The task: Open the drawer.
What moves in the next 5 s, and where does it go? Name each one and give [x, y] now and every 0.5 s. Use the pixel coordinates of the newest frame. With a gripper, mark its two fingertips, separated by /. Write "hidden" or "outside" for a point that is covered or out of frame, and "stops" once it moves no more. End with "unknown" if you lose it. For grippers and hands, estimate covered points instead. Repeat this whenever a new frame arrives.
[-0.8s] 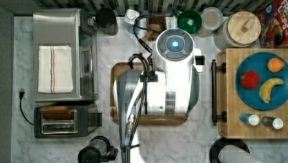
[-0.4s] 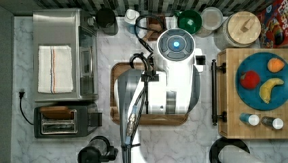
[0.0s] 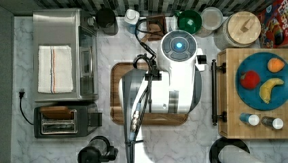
gripper: [178, 81]/[160, 67] [188, 85]/[166, 77] [210, 90]/[188, 84] [227, 94]/[205, 88] [226, 88]/[204, 85] [229, 82]/[208, 82] [232, 86]/[212, 85] [223, 97]/[204, 96] [219, 99]/[200, 98] [218, 96]/[200, 94] [218, 95]/[200, 92]

